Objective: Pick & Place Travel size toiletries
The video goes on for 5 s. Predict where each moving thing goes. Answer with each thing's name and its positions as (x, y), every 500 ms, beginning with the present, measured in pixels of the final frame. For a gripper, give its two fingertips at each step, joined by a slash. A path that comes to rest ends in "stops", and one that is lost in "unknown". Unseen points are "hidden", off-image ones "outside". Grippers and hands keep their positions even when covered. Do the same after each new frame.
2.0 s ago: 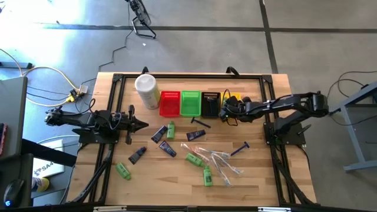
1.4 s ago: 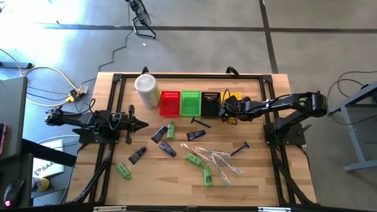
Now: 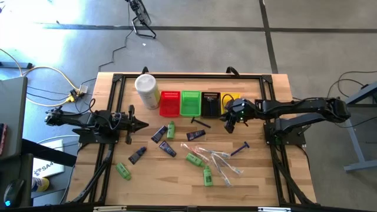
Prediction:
robot's right gripper: (220, 119)/(221, 116) (221, 132)/(221, 130) (228, 138)/(228, 137) (236, 138)/(236, 138) (240, 142)/(240, 142) (238, 143)/(239, 141) (239, 152)/(241, 144) (242, 152)/(243, 144) (241, 152)/(243, 145) (242, 153)/(243, 145) (242, 151)/(243, 149)

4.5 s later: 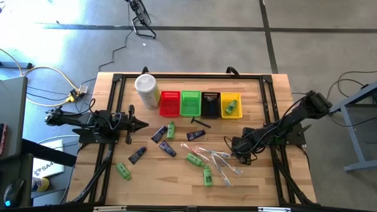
blue razor: (240, 148) hidden hidden (229, 141) (220, 132) (207, 124) (201, 122) stops
robot's left gripper: (149, 125)/(149, 125) (149, 125)/(149, 125) (149, 125)/(149, 125) (149, 125)/(149, 125) (149, 125)/(149, 125) (149, 125)/(149, 125) (149, 125)/(149, 125) (149, 124)/(149, 124) (152, 123)/(152, 123) (158, 124)/(158, 125) (161, 125)/(161, 125)
robot's right gripper: (242, 153)/(243, 145) (242, 151)/(243, 149) (243, 151)/(243, 150) (233, 142)/(234, 141) (223, 133)/(224, 132) (210, 125)/(210, 124) (200, 125)/(200, 124) stops

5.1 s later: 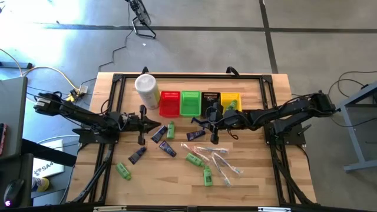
blue razor: (200, 124) (200, 124) (200, 124) (203, 119) (209, 110) (212, 105) stops
robot's left gripper: (162, 125)/(162, 125) (172, 126)/(172, 126) (184, 115)/(184, 116) (187, 116)/(187, 116) stops
robot's right gripper: (199, 124)/(200, 123) (199, 124)/(199, 123) (199, 124)/(199, 123) (199, 124)/(199, 123) (202, 113)/(203, 112) (209, 102)/(209, 101) (209, 105)/(210, 104) (208, 104)/(212, 101) (206, 108)/(207, 106) (205, 115)/(206, 113) (209, 127)/(210, 126)

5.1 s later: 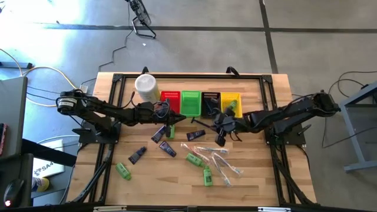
robot's right gripper: (211, 129)/(212, 128) (216, 142)/(217, 140) (217, 146)/(217, 145) (228, 150)/(228, 150) (230, 151)/(232, 149) (230, 158)/(235, 151) (231, 166)/(235, 158) (229, 170)/(233, 163) (230, 168)/(233, 163) (232, 166)/(232, 165) (232, 167)/(233, 167)

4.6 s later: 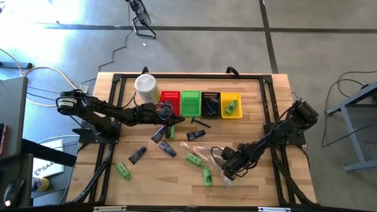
wrapped white toothbrush: (226, 163) (230, 159) (226, 148) (220, 136) (211, 128) (209, 123) (213, 121) (217, 118) stops
robot's left gripper: (185, 120)/(185, 120) (185, 120)/(185, 121) (185, 121)/(185, 122) (185, 121)/(185, 121) (186, 120)/(186, 121) (186, 120)/(186, 121) (186, 120)/(186, 121) (186, 120)/(186, 121) (186, 121)/(186, 121) (186, 119)/(186, 119) (189, 111)/(190, 118)
robot's right gripper: (232, 167)/(232, 166) (232, 165)/(232, 164) (228, 149)/(228, 148) (223, 137)/(223, 137) (213, 127)/(213, 127) (207, 125)/(207, 125) (202, 123)/(202, 123) (215, 119)/(215, 119) (222, 119)/(222, 118) (219, 118)/(219, 118) (217, 119)/(217, 119)

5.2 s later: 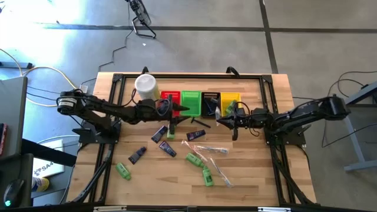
wrapped white toothbrush: (218, 116) (213, 118) (209, 118) (206, 119) (203, 119) stops
robot's left gripper: (190, 110)/(191, 117) (198, 112)/(199, 118) (201, 112)/(201, 118) (200, 115)/(201, 121) (200, 115)/(201, 122) (201, 114)/(201, 120) (204, 114)/(205, 121) (204, 116)/(205, 119) (204, 118)/(204, 118) (204, 118)/(204, 119) (201, 111)/(201, 112)
robot's right gripper: (216, 120)/(216, 120) (211, 122)/(211, 122) (201, 124)/(201, 124) (199, 125)/(199, 125) (204, 120)/(205, 120) (204, 121)/(204, 121) (204, 121)/(204, 121) (204, 121)/(204, 121) (204, 122)/(204, 122) (204, 126)/(205, 120) (210, 125)/(211, 117)

